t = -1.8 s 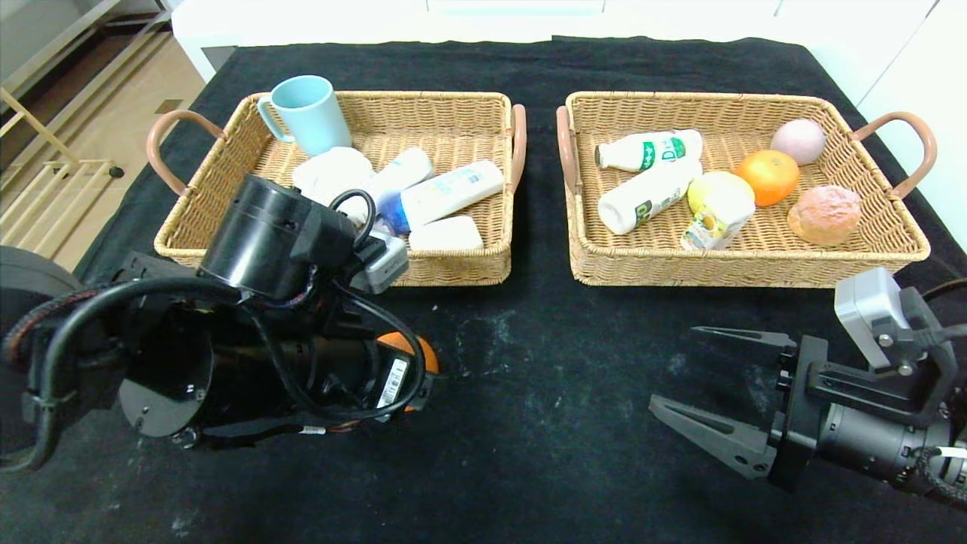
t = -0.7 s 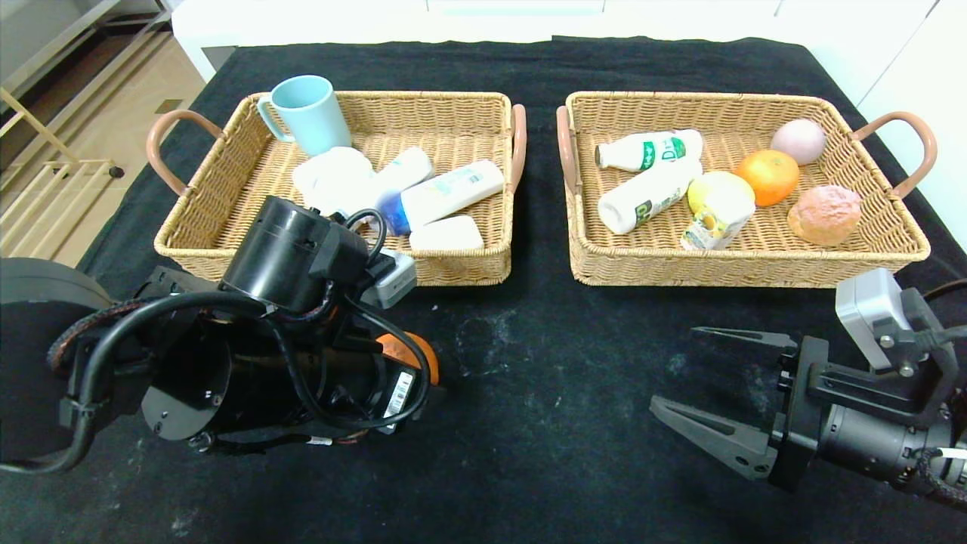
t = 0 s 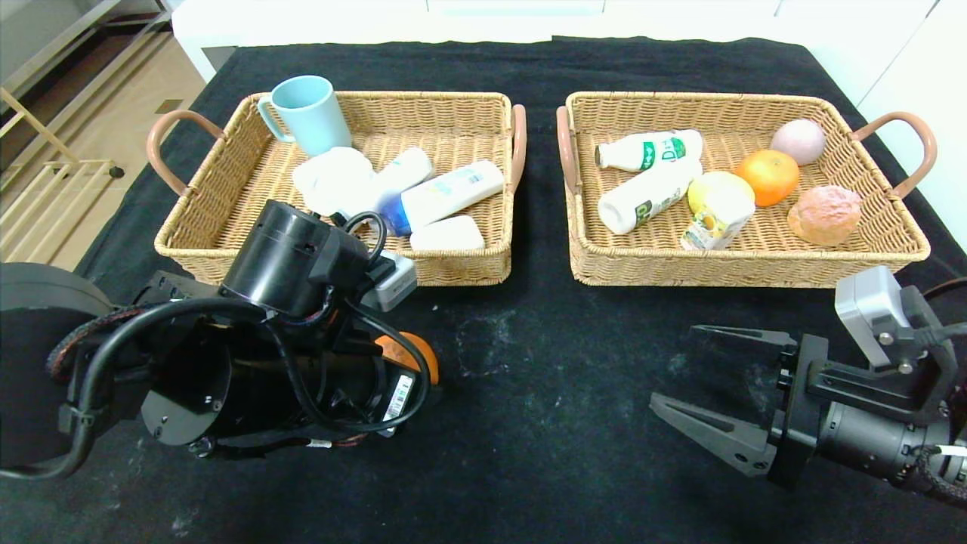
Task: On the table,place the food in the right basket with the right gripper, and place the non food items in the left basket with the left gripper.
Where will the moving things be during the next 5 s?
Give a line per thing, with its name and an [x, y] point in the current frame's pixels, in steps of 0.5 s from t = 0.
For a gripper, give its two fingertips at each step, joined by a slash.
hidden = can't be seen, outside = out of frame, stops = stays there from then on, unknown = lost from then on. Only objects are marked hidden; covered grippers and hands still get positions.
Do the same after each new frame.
orange: [400, 366] [403, 369] [451, 358] [560, 343] [591, 347] [622, 351] [641, 356] [643, 364] stops
left gripper: [414, 408]/[399, 338] [419, 408]/[402, 340] [493, 387]/[457, 332] [604, 381]/[570, 319] [626, 385]/[600, 322] [647, 389]/[629, 326] [661, 393]/[647, 330] [662, 401]/[649, 330] [658, 404]/[641, 323] [649, 391]/[618, 316] [640, 378]/[595, 308]
right gripper: [650, 396]/[691, 326] [658, 381]/[700, 312] [711, 314]/[757, 256] [763, 261]/[815, 210] [792, 233]/[849, 187] [820, 206]/[882, 165] [836, 190]/[901, 152] [833, 192]/[898, 154] [830, 197]/[894, 158] [823, 206]/[884, 165] [817, 214]/[874, 172]

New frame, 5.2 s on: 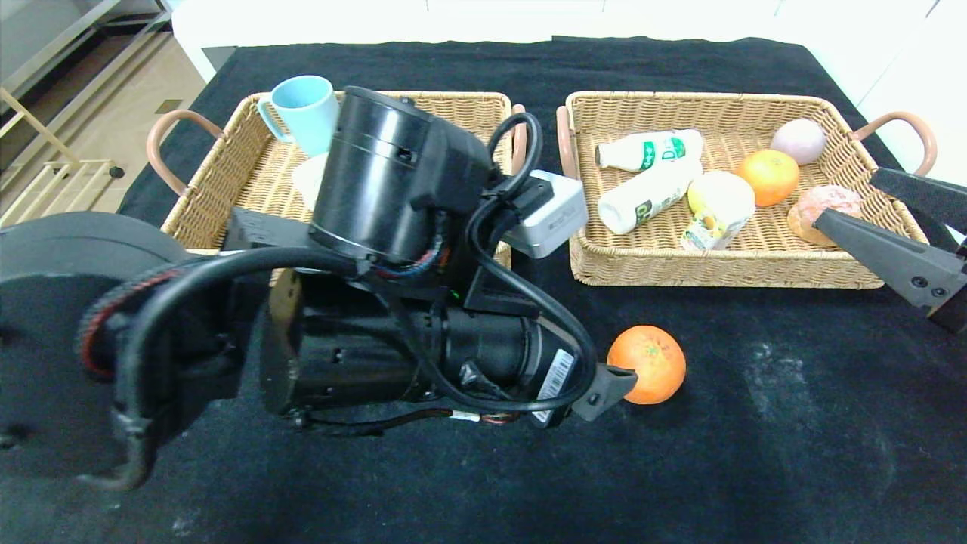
left gripper: [636, 373]/[586, 305] [555, 388]/[499, 314] [473, 402]/[411, 322] [458, 405]/[398, 327] [444, 404]/[385, 325] [433, 399]/[373, 315] [425, 396]/[363, 308] [419, 389]/[356, 300] [416, 391]/[355, 299] [416, 396]/[355, 301] [422, 402]/[358, 305]
right gripper: [814, 218]/[870, 175] [788, 249]/[839, 209] [762, 280]/[808, 243] [694, 288]/[764, 262] [640, 300]/[727, 282] [609, 316]/[703, 302] [597, 331]/[687, 317] [593, 337]/[685, 326] [592, 343]/[678, 330] [600, 343]/[674, 331] [601, 344]/[674, 332]

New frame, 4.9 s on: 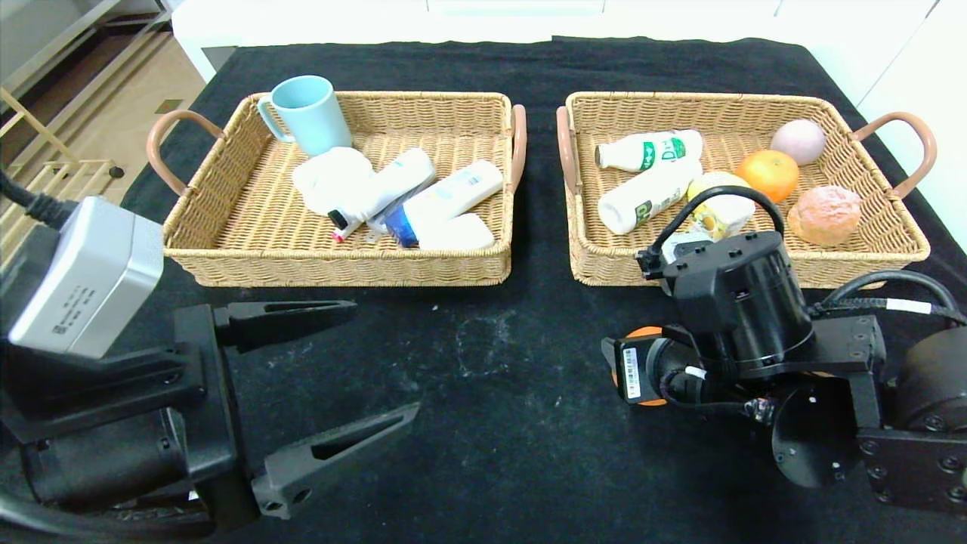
orange: [651, 364] [650, 368] [654, 364] [675, 293] [697, 221] [702, 186] [703, 189] [695, 198] [670, 215] [647, 231] [647, 231]
right gripper: [601, 343]/[674, 331] [600, 346]/[673, 333] [603, 340]/[677, 328] [627, 266]/[700, 254] [651, 193]/[724, 181] [659, 158]/[729, 151] [663, 165]/[731, 159] [660, 171]/[729, 165] [649, 172]/[732, 165] [638, 173]/[735, 164] [645, 178]/[736, 163]

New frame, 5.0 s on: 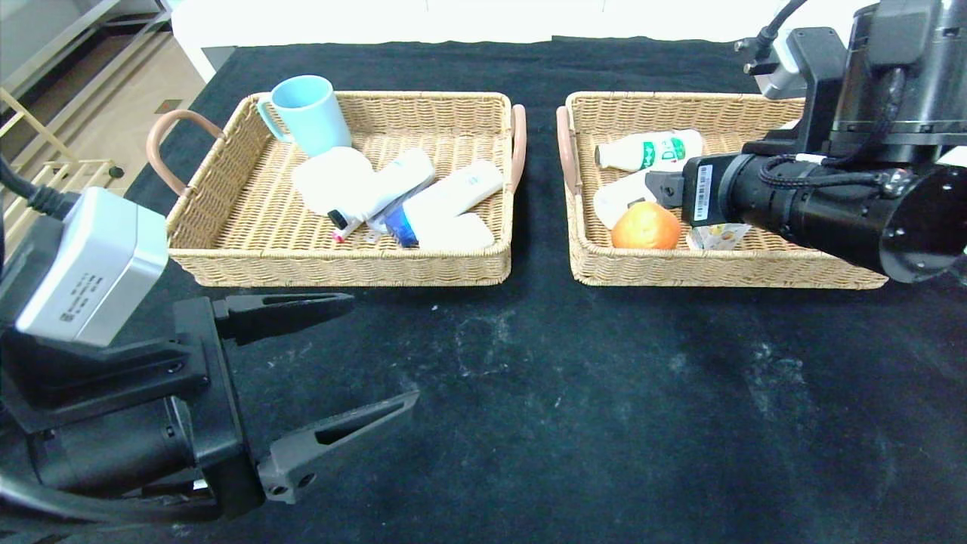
left gripper: [420, 388]/[357, 298] [413, 360]/[340, 282] [328, 389]/[245, 305] outside outside outside outside outside outside outside outside
right gripper: [645, 178]/[736, 163] [696, 229]/[795, 199] [868, 331]/[917, 277] outside outside outside outside outside outside outside outside

